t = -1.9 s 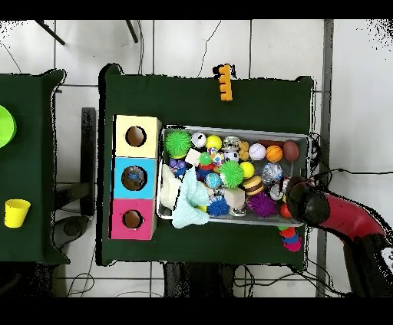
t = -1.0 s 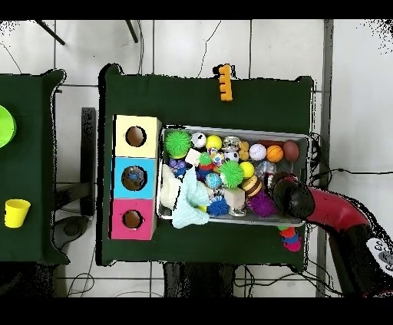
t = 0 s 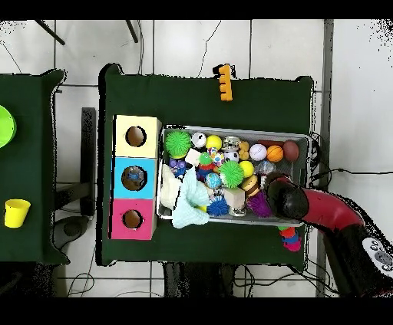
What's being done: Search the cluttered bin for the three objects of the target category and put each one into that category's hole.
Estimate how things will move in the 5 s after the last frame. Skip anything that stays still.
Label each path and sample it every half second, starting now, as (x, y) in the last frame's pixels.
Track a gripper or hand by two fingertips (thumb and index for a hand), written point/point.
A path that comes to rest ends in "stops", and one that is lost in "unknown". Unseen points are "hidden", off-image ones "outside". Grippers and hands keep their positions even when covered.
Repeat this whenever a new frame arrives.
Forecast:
green spiky ball with eyes: (232, 174) (232, 174) (232, 174) (232, 174) (233, 174) (247, 172) stops
yellow smiley ball: (246, 169) (246, 169) (246, 169) (247, 169) (249, 169) (259, 170) (259, 170) (259, 169) (260, 169) (260, 167) (261, 164)
crushed clear plastic bottle: (265, 170) (265, 170) (266, 170) (267, 170) (268, 171) (276, 172) (276, 172) (276, 172) (278, 173) stops
human hand: outside outside outside (72, 55)/(71, 63) (104, 95)/(103, 105) (106, 101)/(104, 110) (103, 107)/(101, 117) (35, 44)/(31, 51) outside outside outside
gripper: (263, 173)/(274, 173) (256, 175)/(268, 173) (248, 174)/(260, 172) (245, 171)/(256, 170) (251, 175)/(262, 174) (270, 178)/(280, 179) (274, 179)/(285, 180) (271, 175)/(282, 176) (274, 174)/(284, 174) (274, 166)/(285, 167) (276, 161)/(288, 161)

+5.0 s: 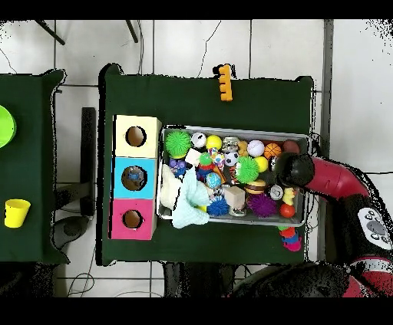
yellow plastic cup: (17, 213) (17, 213) (17, 213) (17, 213) (17, 213) (14, 205) (6, 174) hidden hidden hidden hidden
human hand: outside outside outside outside (15, 112)/(31, 107) (5, 203)/(16, 191) (0, 169)/(3, 159) outside outside outside outside
gripper: (276, 161)/(288, 161) (277, 161)/(288, 161) (281, 167)/(292, 166) (282, 177)/(293, 175) (285, 183)/(295, 183) (294, 192)/(305, 192) (286, 182)/(296, 186) (283, 181)/(293, 185) (282, 181)/(292, 185) (281, 180)/(290, 184) (278, 178)/(287, 181)

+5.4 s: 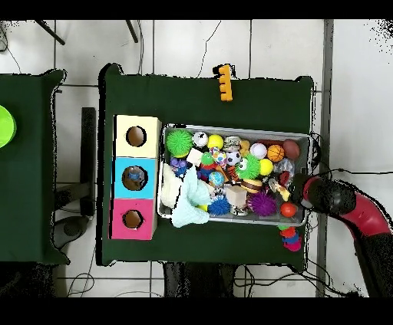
yellow smiley ball: (265, 167) (261, 161) (259, 159) (259, 159) (259, 160) (265, 163) (268, 166) stops
crushed clear plastic bottle: (284, 168) (283, 158) (283, 153) (283, 153) (280, 158) (281, 165) (283, 169) stops
orange toy basketball: (276, 153) (273, 147) (272, 144) (272, 143) (269, 146) (273, 151) (276, 152) stops
white toy baseball: (258, 151) (256, 145) (255, 143) (254, 142) (254, 143) (257, 148) (259, 151) stops
gripper: (275, 172)/(283, 176) (271, 157)/(279, 161) (271, 156)/(279, 159) (272, 155)/(282, 157) (271, 154)/(282, 155) (266, 160)/(277, 161) (255, 167)/(266, 167) (252, 170)/(263, 171) (256, 178)/(266, 179) (262, 175)/(272, 177) (268, 169)/(279, 171)

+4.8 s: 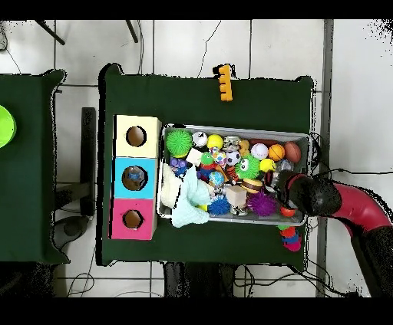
gripper: (267, 171)/(277, 173) (272, 162)/(282, 163) (278, 148)/(288, 150) (276, 139)/(287, 140) (271, 143)/(283, 142) (283, 148)/(295, 148) (293, 151)/(305, 152) (293, 153)/(305, 154) (288, 158)/(300, 158) (283, 167)/(295, 167) (281, 172)/(292, 171)

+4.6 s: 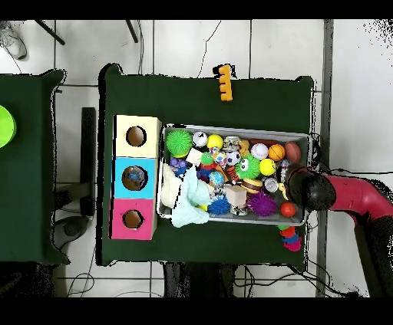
gripper: (283, 167)/(295, 167) (280, 172)/(292, 171) (275, 175)/(286, 175) (276, 175)/(287, 175) (276, 175)/(287, 175) (284, 173)/(284, 173) (284, 174)/(284, 174) (285, 177)/(285, 177) (283, 177)/(294, 178) (283, 176)/(293, 178) (283, 182)/(294, 183)

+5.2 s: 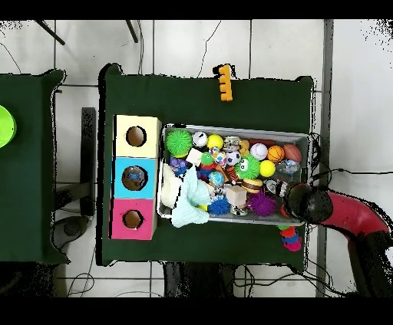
gripper: (283, 185)/(294, 187) (283, 183)/(294, 185) (279, 174)/(291, 176) (281, 163)/(293, 166) (287, 154)/(298, 157) (290, 150)/(301, 153) (289, 149)/(300, 152) (277, 147)/(288, 149) (278, 142)/(289, 144) (285, 144)/(296, 147) (300, 148)/(311, 151)

